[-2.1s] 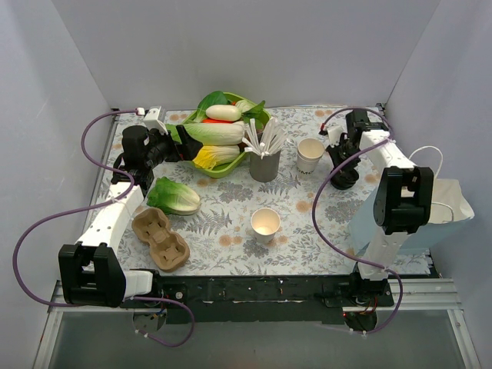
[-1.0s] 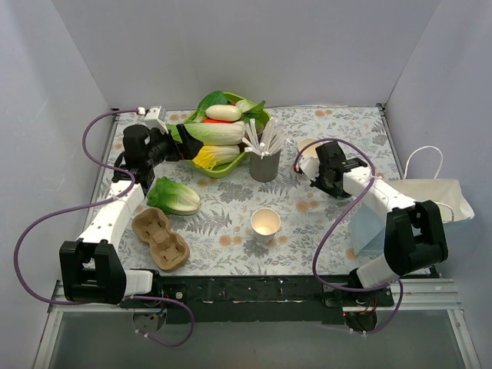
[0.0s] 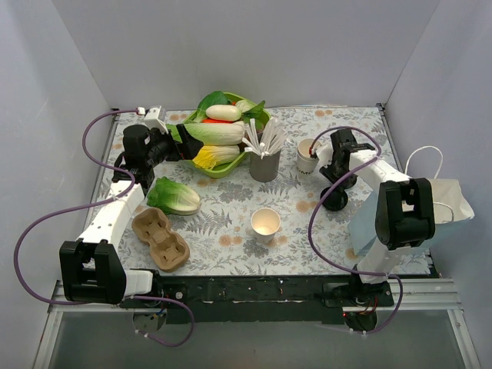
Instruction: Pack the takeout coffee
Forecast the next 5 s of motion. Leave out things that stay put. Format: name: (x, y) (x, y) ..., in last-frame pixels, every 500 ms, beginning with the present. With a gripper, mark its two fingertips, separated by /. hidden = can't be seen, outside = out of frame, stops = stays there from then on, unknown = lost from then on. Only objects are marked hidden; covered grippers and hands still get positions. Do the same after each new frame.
stack of white paper cups: (309, 155) (314, 155) (315, 151) (312, 146) stops

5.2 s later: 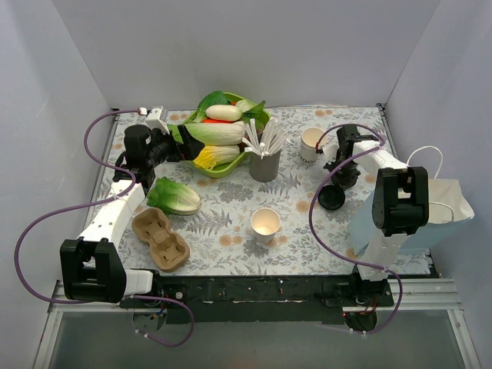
black plastic lid: (344, 178) (344, 178) (344, 178) (344, 178) (344, 178) (339, 178) (307, 180) (282, 186) (271, 194) (264, 202) (264, 209)
robot's left gripper: (183, 144)/(204, 144) (183, 144)/(205, 144) (184, 141)/(206, 146) (184, 145)/(206, 149) (184, 145)/(206, 149) (184, 145)/(206, 150) (240, 146)/(251, 178) (245, 161)/(253, 196) (211, 155)/(235, 174) (211, 162)/(234, 169) (226, 174)/(244, 181)
robot's right gripper: (343, 191)/(343, 191) (349, 173)/(349, 173) (339, 189)/(350, 181) (340, 190)/(347, 186) (344, 189)/(344, 188) (344, 181)/(344, 181) (323, 168)/(323, 168) (282, 189)/(282, 189) (272, 179)/(272, 179) (270, 190)/(270, 190) (271, 198)/(271, 198)

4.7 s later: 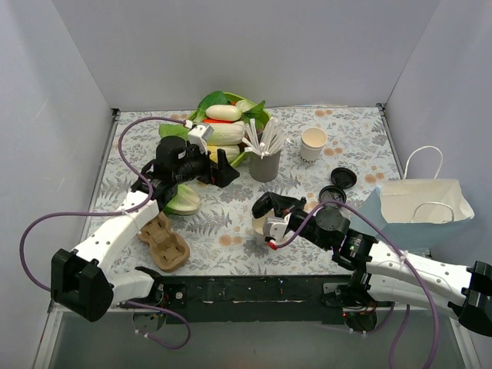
black plastic lid: (264, 205) (265, 213) (266, 217) (267, 219) (268, 221) (269, 224) stops
robot's left gripper: (219, 166)/(240, 173) (229, 185)/(246, 190) (236, 199)/(250, 201) (241, 206)/(254, 207) (242, 212)/(254, 212) (247, 216)/(258, 216) (250, 214)/(261, 215) (252, 218)/(263, 219) (252, 216)/(263, 218) (253, 215)/(265, 216) (256, 213)/(266, 214)
robot's right gripper: (271, 193)/(271, 193) (272, 202)/(272, 202) (272, 206)/(272, 206) (272, 208)/(272, 208) (274, 211)/(274, 211) (274, 212)/(274, 212) (273, 212)/(273, 212) (275, 214)/(275, 214) (278, 220)/(278, 220) (280, 229)/(280, 228) (281, 233)/(280, 231)

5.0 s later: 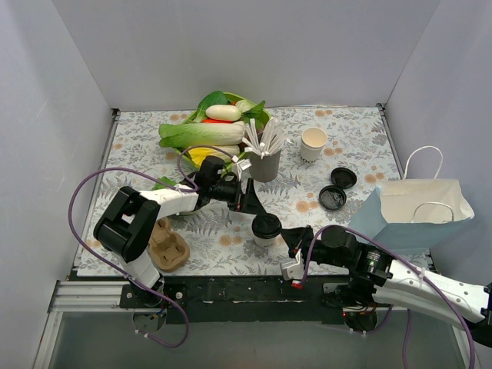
robot's left gripper: (256, 213)/(267, 213) (258, 214)/(267, 213) (258, 214)/(267, 213) (260, 208)/(269, 210) (263, 201)/(272, 204) (245, 194)/(255, 195) (243, 213)/(253, 209) (246, 215)/(254, 210) (248, 220)/(257, 216) (249, 222)/(258, 218) (249, 225)/(258, 222)
robot's right gripper: (281, 233)/(280, 231) (281, 235)/(280, 234) (282, 233)/(281, 231) (285, 228)/(285, 226) (282, 220)/(284, 211) (276, 211)/(283, 190) (269, 223)/(276, 203) (268, 229)/(271, 208) (269, 229)/(269, 206) (272, 237)/(271, 214) (273, 237)/(272, 213)

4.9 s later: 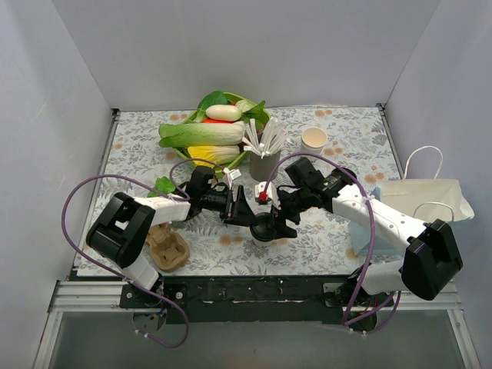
robot's right gripper: (273, 237)/(272, 213) (271, 236)/(271, 213) (273, 221)/(279, 205) (267, 217)/(274, 211) (269, 218)/(275, 219) (269, 218)/(275, 224) (269, 219)/(274, 225) (269, 217)/(275, 221) (273, 217)/(280, 214) (274, 211)/(281, 205) (272, 216)/(278, 212)

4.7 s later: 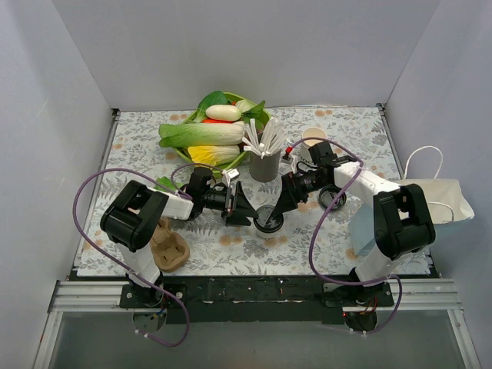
robot's left gripper: (251, 224)/(259, 216) (253, 225)/(260, 215) (253, 226)/(260, 216) (254, 218)/(262, 210) (249, 197)/(259, 201) (258, 196)/(258, 222) (271, 193)/(265, 220) (277, 202)/(269, 228) (280, 201)/(273, 227) stops
robot's right gripper: (273, 212)/(280, 206) (272, 218)/(277, 217) (272, 217)/(275, 218) (271, 209)/(274, 209) (274, 202)/(279, 196) (288, 192)/(296, 174) (302, 199)/(313, 178) (306, 205)/(318, 185) stops

